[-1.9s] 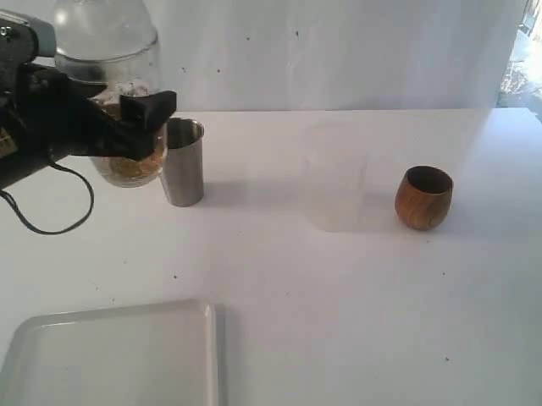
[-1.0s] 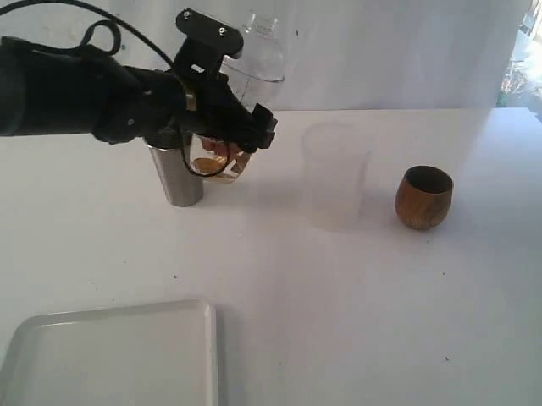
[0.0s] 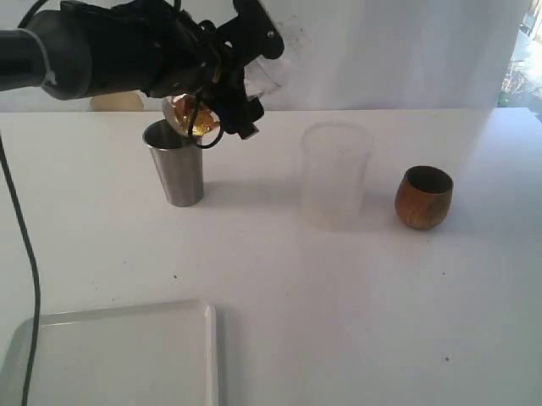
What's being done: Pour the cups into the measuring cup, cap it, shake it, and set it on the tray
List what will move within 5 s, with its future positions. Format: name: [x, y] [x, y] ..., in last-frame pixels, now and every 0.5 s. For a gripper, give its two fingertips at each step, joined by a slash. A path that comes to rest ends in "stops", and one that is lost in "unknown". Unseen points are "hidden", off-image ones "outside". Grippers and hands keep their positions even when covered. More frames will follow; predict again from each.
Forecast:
clear plastic shaker with strainer lid: [236, 78] [247, 62] [255, 68] [258, 81] [254, 78] [256, 74] [257, 69] [257, 63] [260, 60] [268, 61] [273, 60]
black robot gripper: [257, 108]/[223, 66] [263, 96]/[237, 47] [261, 102]/[248, 47] [254, 112]/[253, 53] [245, 107]/[252, 50] [243, 101]/[258, 45] [240, 95]/[262, 41] [238, 87]/[266, 38] [238, 81]/[273, 36] [245, 80]/[283, 38] [249, 80]/[288, 39]

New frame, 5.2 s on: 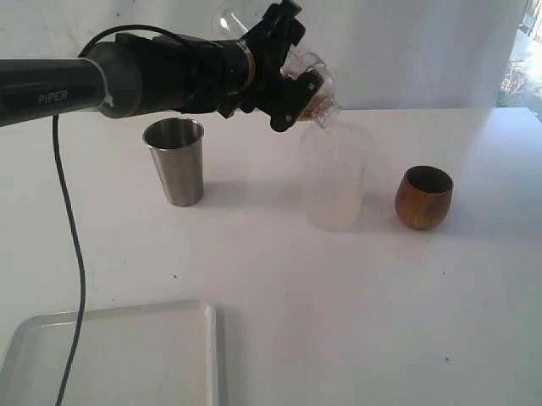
clear plastic shaker with strainer lid: [274, 60] [260, 51] [264, 45] [270, 44] [276, 44] [284, 47] [290, 49] [293, 52] [297, 56] stops
black robot gripper: [251, 79]/[290, 39] [237, 70]/[275, 28] [240, 64]/[281, 24] [245, 61]/[289, 23] [251, 59]/[297, 24] [257, 59]/[307, 27] [261, 60]/[315, 30] [264, 62]/[319, 34] [267, 65]/[324, 38] stops

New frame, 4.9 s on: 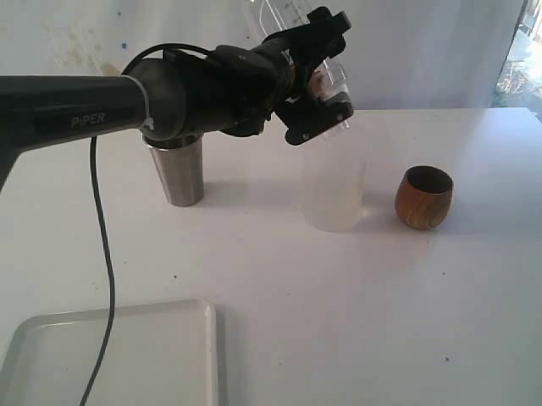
clear plastic shaker with strainer lid: [299, 58] [296, 47] [288, 28] [281, 19] [238, 19] [139, 63] [65, 111] [24, 144] [10, 150] [17, 112] [24, 68]
black robot gripper: [269, 66]/[326, 40] [280, 68]/[306, 29] [311, 54]/[272, 14] [333, 22]/[263, 12] [304, 19]/[218, 8] [211, 70]/[126, 47] [127, 111]/[58, 87] [69, 125]/[19, 113] [58, 139]/[0, 131] [68, 103]/[0, 91] [73, 55]/[0, 38]

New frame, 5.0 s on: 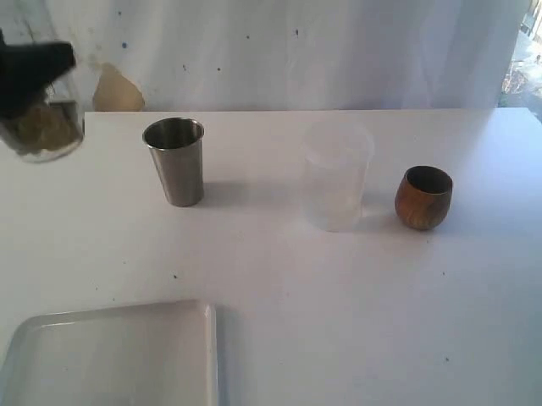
clear plastic shaker with strainer lid: [24, 68] [21, 159] [53, 240] [70, 265] [87, 289] [86, 291] [84, 293] [77, 299] [79, 306] stops
black robot gripper: [73, 55]/[0, 38] [63, 160]/[5, 137] [113, 264]/[36, 224] [126, 293]/[56, 244] [139, 322]/[76, 265] [140, 316]/[75, 258] [139, 302]/[75, 241] [118, 246]/[62, 185] [79, 175]/[10, 129] outside outside

